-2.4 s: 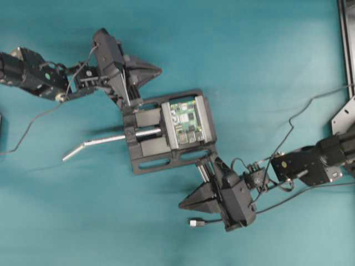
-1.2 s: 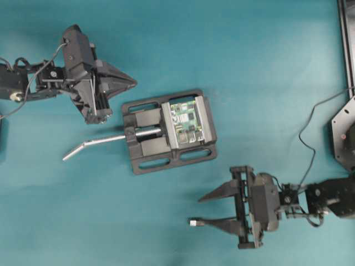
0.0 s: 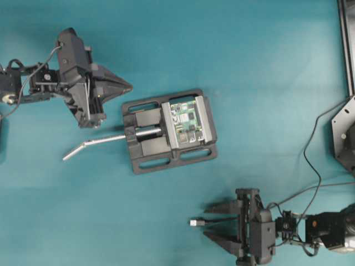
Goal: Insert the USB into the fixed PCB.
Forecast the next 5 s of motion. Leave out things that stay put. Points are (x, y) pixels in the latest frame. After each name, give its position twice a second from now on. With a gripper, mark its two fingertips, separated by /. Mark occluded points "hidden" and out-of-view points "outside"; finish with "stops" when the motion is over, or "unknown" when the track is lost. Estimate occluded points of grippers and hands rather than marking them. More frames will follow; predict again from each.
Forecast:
USB plug with black cable: (198, 223) (198, 223) (199, 226) (199, 224) (199, 212) (199, 200) (199, 188) (202, 177) (209, 167) (205, 154) (206, 149)
left gripper: (133, 86)/(133, 89) (132, 94)/(132, 96) (133, 100)/(133, 103) (133, 105)/(133, 108) (123, 107)/(123, 109) (112, 108)/(112, 111) (99, 111)/(99, 114) (68, 114)/(68, 116) (27, 108)/(27, 110) (38, 116)/(38, 119) (35, 116)/(35, 119)
right gripper: (204, 211)/(204, 233) (202, 213)/(202, 233) (200, 220)/(202, 233) (202, 214)/(201, 228) (202, 204)/(201, 216) (203, 194)/(201, 204) (204, 184)/(201, 192) (207, 176)/(202, 182) (215, 168)/(208, 172) (210, 157)/(203, 159) (211, 152)/(203, 154)

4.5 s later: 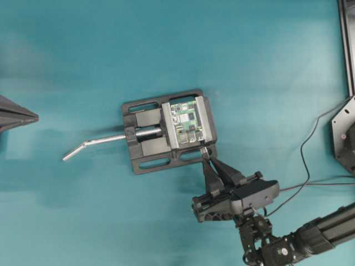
USB plug with black cable: (205, 155) (206, 149) (204, 150) (204, 149) (204, 148) (203, 146) (203, 145) stops
right gripper: (210, 157)/(203, 160) (211, 152)/(203, 154) (209, 153)/(201, 155) (209, 152)/(201, 154) (208, 151)/(201, 153) (208, 149)/(200, 151) (207, 148)/(199, 149) (207, 147)/(199, 149) (207, 147)/(199, 148) stops

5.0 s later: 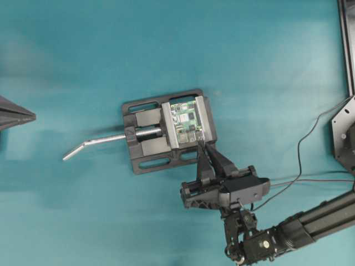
right gripper: (206, 144)/(198, 145) (206, 144)/(198, 145) (205, 139)/(197, 140) (207, 144)/(198, 145) (217, 141)/(204, 146) (229, 137)/(211, 145) (236, 130)/(217, 143) (254, 117)/(241, 137) (299, 100)/(300, 125) (310, 90)/(307, 118) (306, 67)/(298, 93)

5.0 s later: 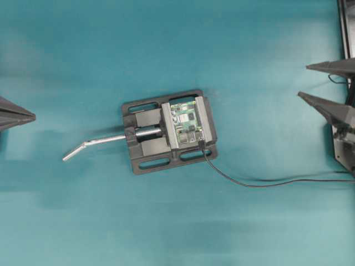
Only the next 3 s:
right gripper: (306, 67)/(298, 93) (306, 64)/(297, 91) (307, 63)/(299, 90) (311, 62)/(301, 88) (314, 61)/(303, 87) (313, 64)/(303, 91) (311, 69)/(301, 96)

